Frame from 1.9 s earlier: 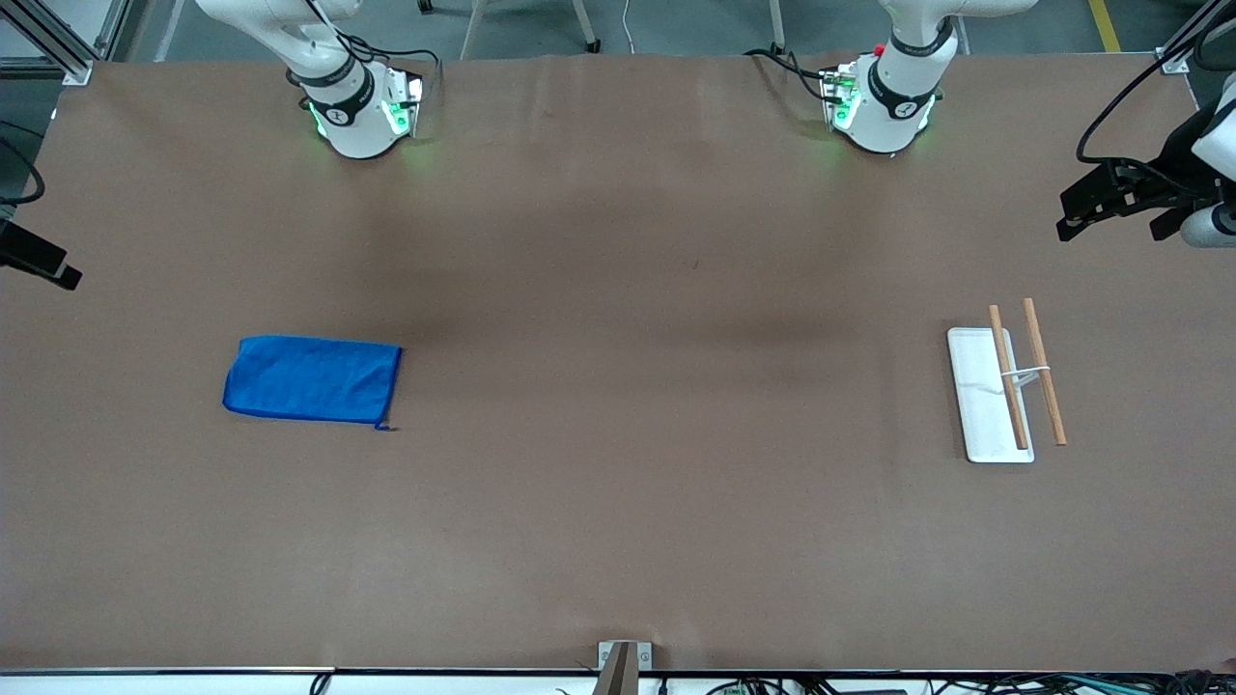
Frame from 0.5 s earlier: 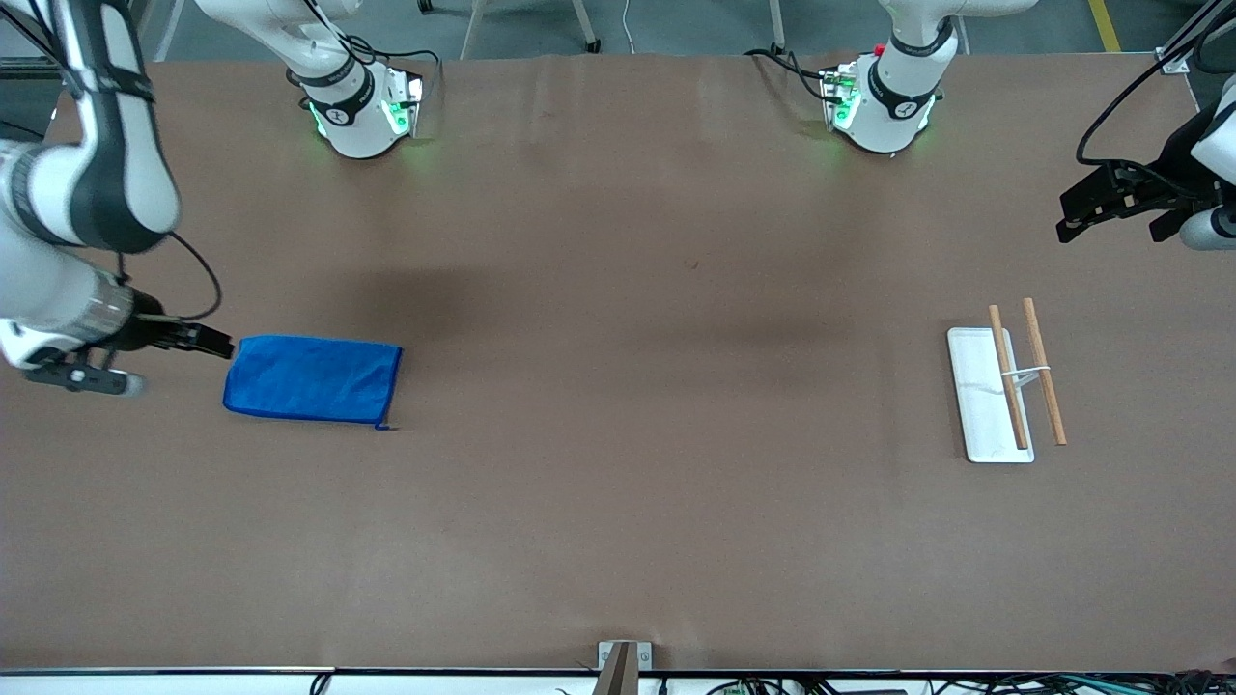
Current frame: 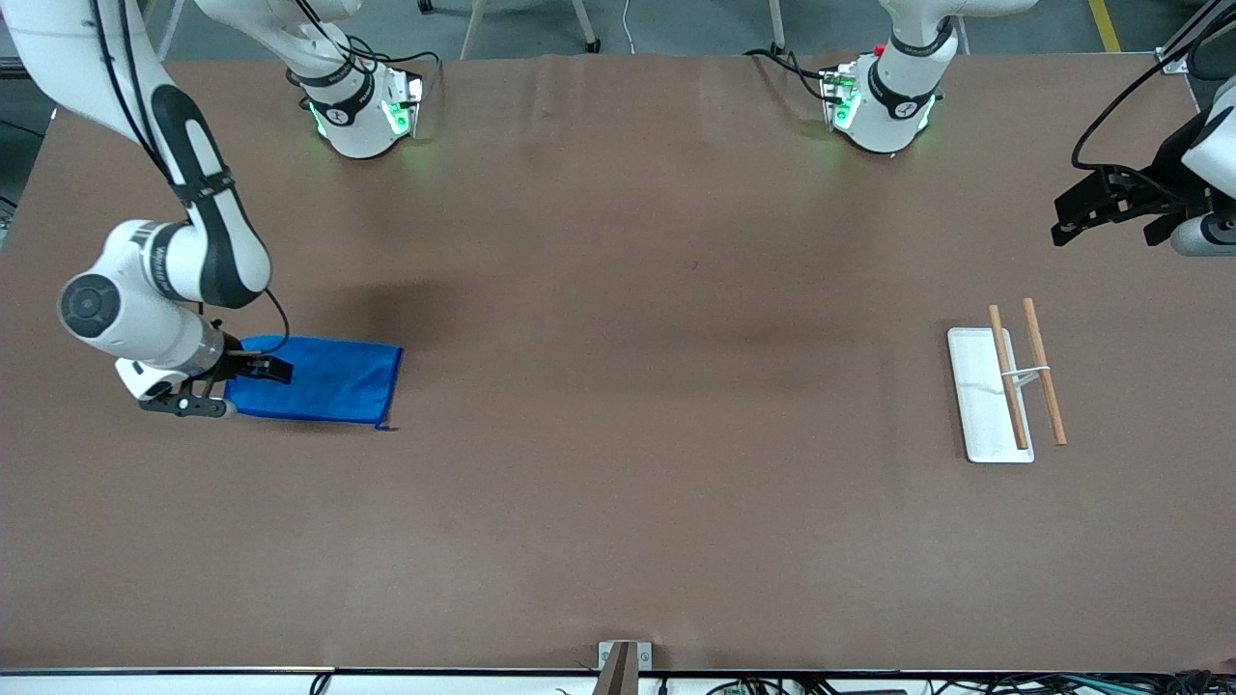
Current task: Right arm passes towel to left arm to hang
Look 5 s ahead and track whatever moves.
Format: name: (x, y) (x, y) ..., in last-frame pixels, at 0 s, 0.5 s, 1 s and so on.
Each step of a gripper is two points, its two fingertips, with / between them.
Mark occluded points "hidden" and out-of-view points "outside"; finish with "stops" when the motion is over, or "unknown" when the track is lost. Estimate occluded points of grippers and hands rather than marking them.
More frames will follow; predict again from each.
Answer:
blue towel: (313, 380) (313, 380) (313, 380) (314, 380) (316, 379) (360, 368) (427, 353) (562, 322) (686, 283) (742, 243) (767, 220)
robot's left gripper: (1058, 239)/(1143, 239) (1064, 239)/(1150, 238) (1066, 237)/(1152, 236) (1067, 235)/(1153, 234) (1070, 236)/(1149, 235) (1071, 234)/(1156, 233) (1079, 232)/(1166, 231) (1055, 230)/(1137, 233) (975, 213)/(1039, 231) (895, 200)/(938, 233) (859, 190)/(875, 228)
robot's right gripper: (234, 374)/(284, 379) (256, 381)/(304, 386) (269, 381)/(313, 385) (284, 384)/(303, 385) (292, 379)/(294, 380) (264, 368)/(265, 369) (389, 350)/(391, 350) (545, 325)/(547, 325) (686, 269)/(687, 269) (748, 234)/(749, 234) (777, 207)/(777, 207)

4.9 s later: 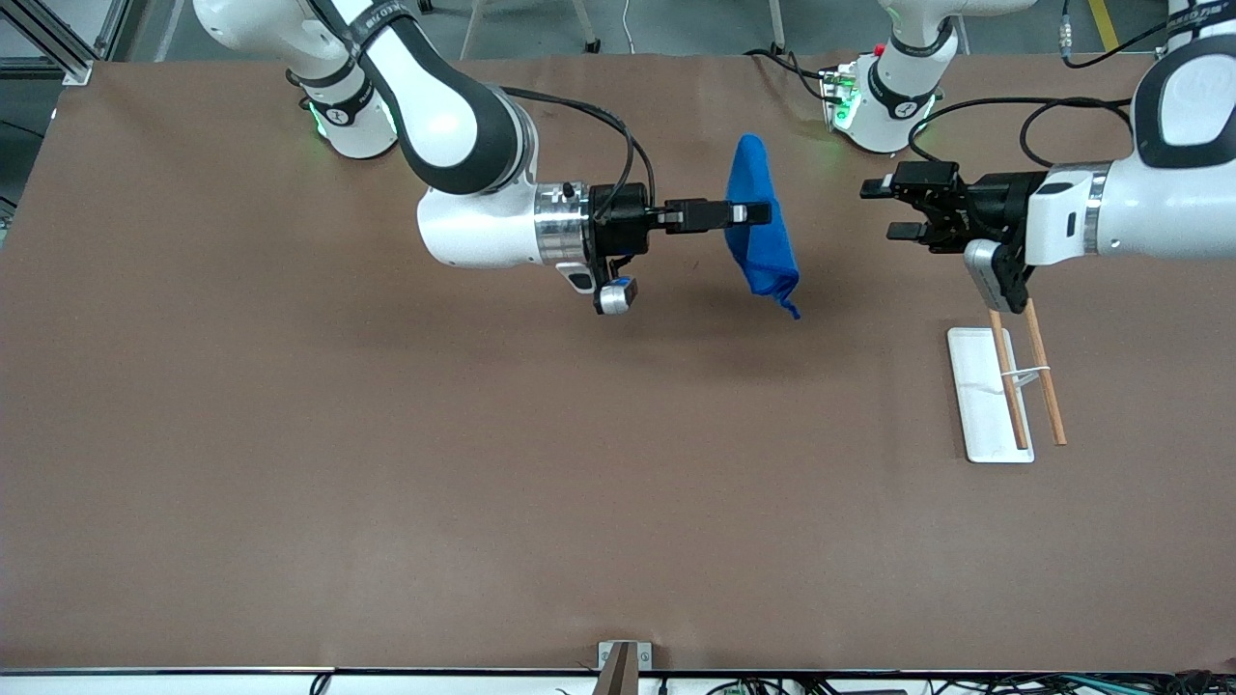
blue towel: (761, 226) (782, 206) (796, 192) (803, 188) (809, 193) (815, 193) (815, 191) (814, 191) (813, 191) (832, 243) (859, 267)
robot's left gripper: (863, 191)/(889, 229) (866, 206)/(862, 243) (863, 210)/(842, 248) (865, 219)/(832, 258) (847, 222)/(810, 262) (837, 222)/(798, 263) (830, 223)/(806, 247) (825, 216)/(817, 225) (834, 212)/(830, 216) (838, 211)/(837, 213) (856, 213)/(855, 214)
robot's right gripper: (771, 213)/(771, 213) (796, 190)/(796, 190) (806, 178)/(806, 178) (818, 173)/(818, 173) (827, 177)/(827, 178) (831, 178)/(830, 178) (831, 178)/(831, 178) (831, 178)/(830, 179) (831, 179)/(830, 179) (782, 237)/(781, 238) (642, 356)/(656, 355)

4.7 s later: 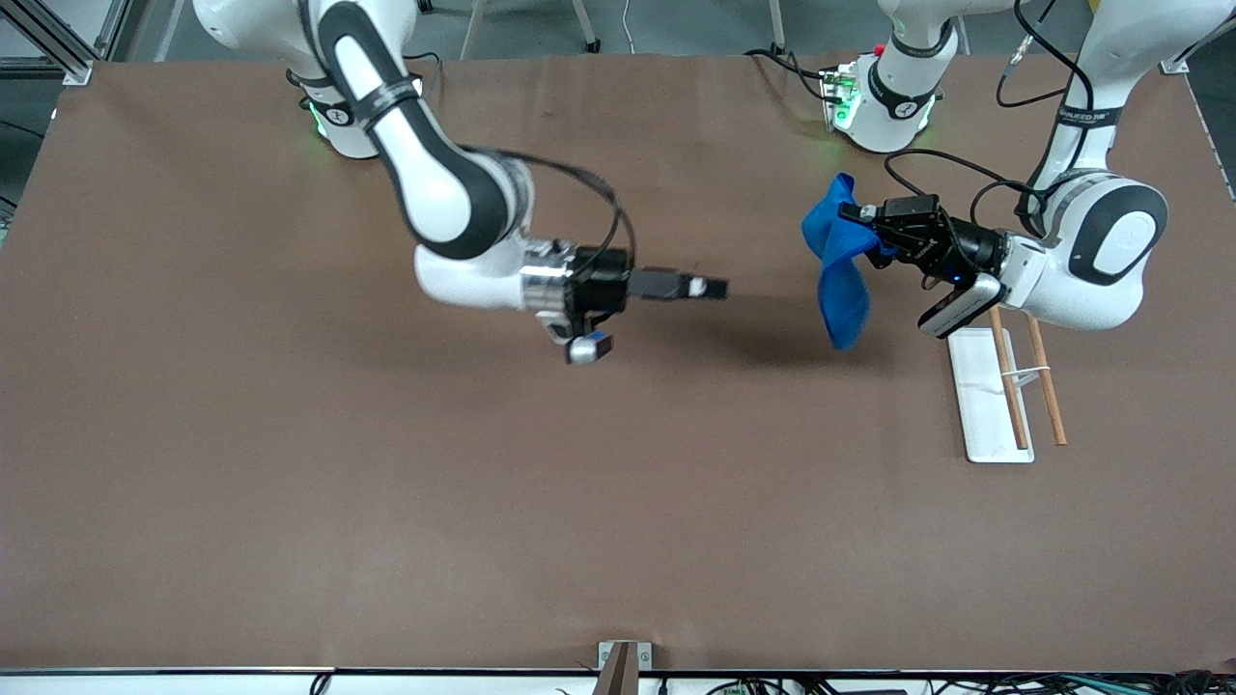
blue towel: (838, 261) (868, 269) (898, 278) (928, 287) (957, 304) (985, 320) (1011, 332) (1031, 335) (1043, 339) (1027, 343) (1006, 346)
robot's left gripper: (838, 210)/(837, 212) (869, 216)/(868, 217) (937, 228)/(937, 229) (975, 233)/(976, 234) (991, 247)/(993, 248) (1019, 279)/(1020, 280) (1069, 282)/(1071, 283) (1122, 296)/(1123, 297) (1139, 337)/(1140, 338) (1142, 354)/(1144, 355) (1139, 366)/(1172, 377)
robot's right gripper: (732, 284)/(734, 286) (607, 380)/(628, 378) (456, 447)/(497, 440) (312, 433)/(370, 431) (113, 394)/(187, 397) (24, 279)/(100, 286) (4, 237)/(80, 256) stops

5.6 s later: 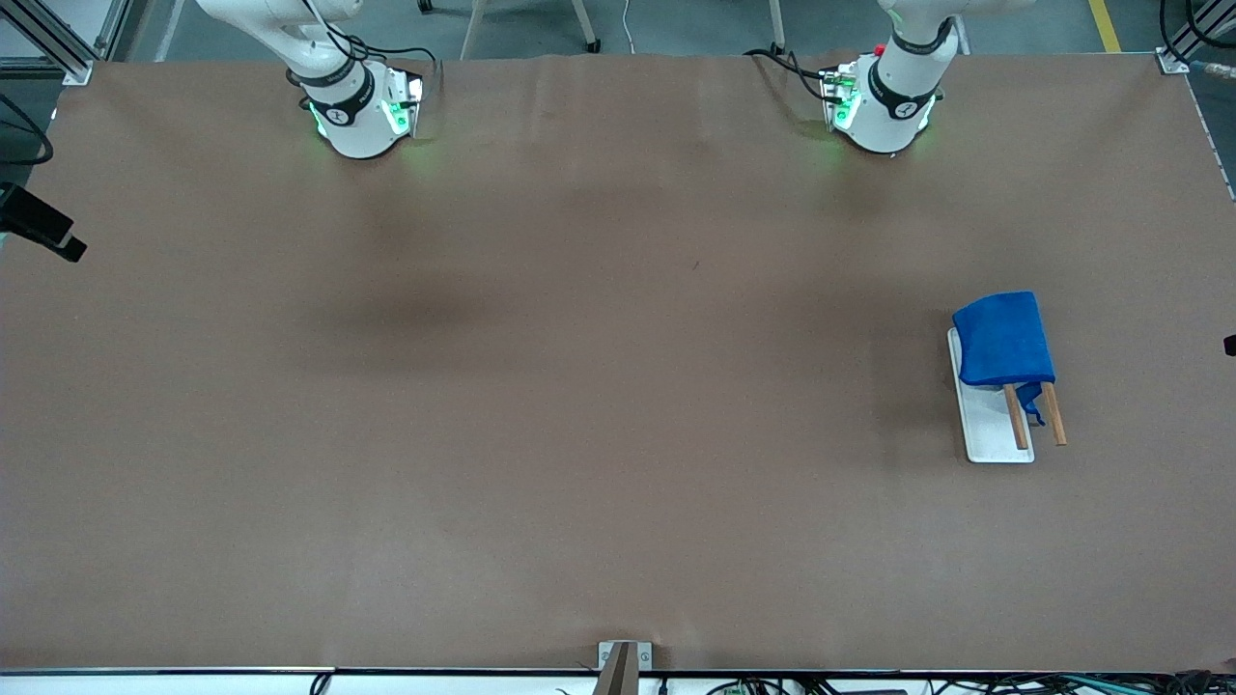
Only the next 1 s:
robot's left gripper: (1229, 349)/outside (1187, 277)/outside (1118, 205)/(1210, 217)

